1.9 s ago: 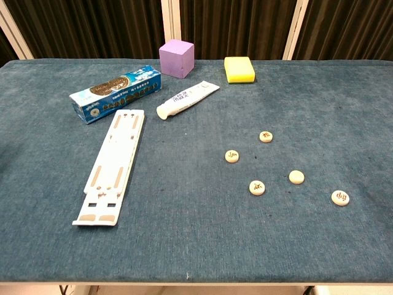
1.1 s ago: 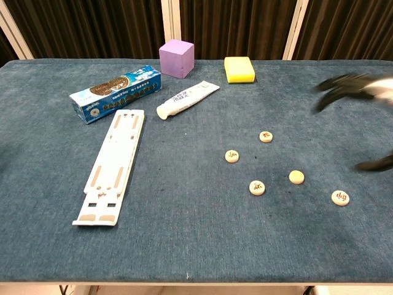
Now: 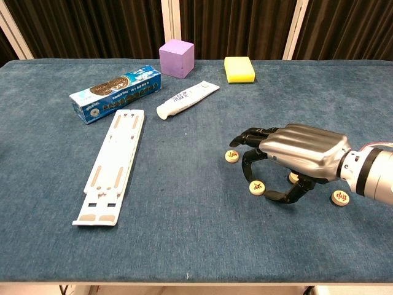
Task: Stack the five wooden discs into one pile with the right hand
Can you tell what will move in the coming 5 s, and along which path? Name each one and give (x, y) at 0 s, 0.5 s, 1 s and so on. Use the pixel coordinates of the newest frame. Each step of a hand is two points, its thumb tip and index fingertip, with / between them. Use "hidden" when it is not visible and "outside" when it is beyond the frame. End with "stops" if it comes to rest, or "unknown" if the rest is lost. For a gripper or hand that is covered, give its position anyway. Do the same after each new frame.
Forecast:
wooden disc with red character: (257, 188) (256, 178) (241, 147) (235, 149) (233, 151) stops
wooden disc with red character: hidden hidden (266, 137) (266, 137) hidden (266, 137) (266, 137) (266, 137) (261, 132) (249, 140) (241, 145)
right robot hand: (266, 194)/(250, 180) (262, 184)/(250, 171) (246, 152)/(235, 141) (240, 155)/(230, 144) (239, 156)/(227, 145) (258, 145)/(244, 129) (270, 143)/(257, 128) (272, 144)/(262, 131) (264, 138)/(257, 126) (253, 146)/(244, 134) (245, 152)/(236, 139)

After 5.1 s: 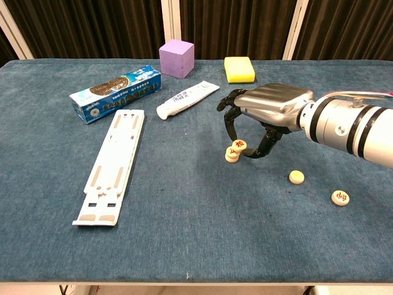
plain wooden disc: (297, 177) (297, 177) (297, 177) (297, 177) (297, 177) (292, 168) (267, 150) (241, 143) (239, 144) (238, 146) (238, 146)
right robot hand: (244, 152)/(235, 140) (241, 152)/(232, 140) (243, 149)/(231, 135) (288, 158)/(274, 142) (306, 180)/(291, 166) (300, 174)/(287, 161) (273, 156)/(263, 143) (246, 147)/(237, 136) (245, 147)/(236, 135) (244, 146)/(234, 134) (259, 140)/(249, 127)

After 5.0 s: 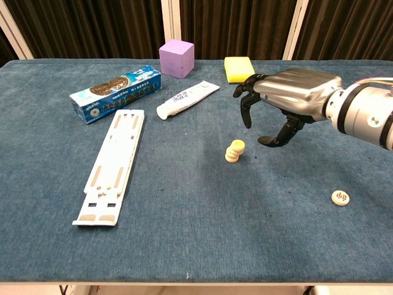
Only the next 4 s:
wooden disc with red character: (340, 198) (340, 198) (340, 198) (340, 198) (329, 187) (273, 141) (239, 137) (237, 140) (237, 141)
right robot hand: (259, 140)/(249, 127) (332, 173)/(312, 153) (356, 202)/(334, 181) (350, 208)/(331, 190) (336, 195)/(322, 180) (279, 148)/(267, 134) (244, 144)/(233, 132) (243, 141)/(232, 129) (244, 136)/(231, 124)

